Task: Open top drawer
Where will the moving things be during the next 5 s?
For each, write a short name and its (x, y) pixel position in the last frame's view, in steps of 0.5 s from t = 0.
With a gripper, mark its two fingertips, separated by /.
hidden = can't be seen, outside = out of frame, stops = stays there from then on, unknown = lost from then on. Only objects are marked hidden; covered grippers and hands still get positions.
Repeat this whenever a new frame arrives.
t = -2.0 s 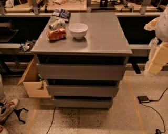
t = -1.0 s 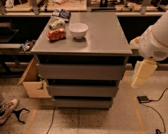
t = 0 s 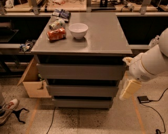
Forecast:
gray top drawer: (81, 69) (81, 69) (81, 69) (81, 69) (81, 69) (81, 69) (81, 69) (81, 69) (81, 69) (81, 71) (81, 72)
robot gripper: (123, 60)/(122, 99) (122, 60)/(120, 98) (118, 61)/(117, 96) (114, 62)/(114, 94) (109, 62)/(110, 92) (105, 61)/(107, 91) (101, 61)/(104, 90) (99, 61)/(102, 88) (98, 61)/(100, 87) (99, 66)/(100, 85) (101, 71)/(101, 82)

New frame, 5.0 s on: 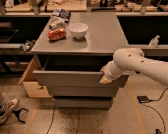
gray top drawer: (81, 72) (81, 74) (81, 75) (81, 76) (81, 77) (81, 78) (80, 80) (80, 82) stops
robot gripper: (101, 71)/(101, 82) (101, 74)/(101, 83) (102, 77)/(102, 84) (103, 79)/(103, 86) (104, 81)/(104, 88) (105, 83)/(105, 91) (107, 86)/(106, 94) (109, 90)/(108, 98) (109, 91)/(109, 99) (109, 91)/(109, 99) (116, 84)/(115, 99)

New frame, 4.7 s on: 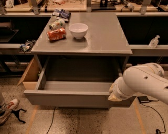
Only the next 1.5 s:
robot gripper: (109, 91)/(109, 99) (120, 80)/(117, 99) (130, 70)/(126, 100) (137, 63)/(132, 100)

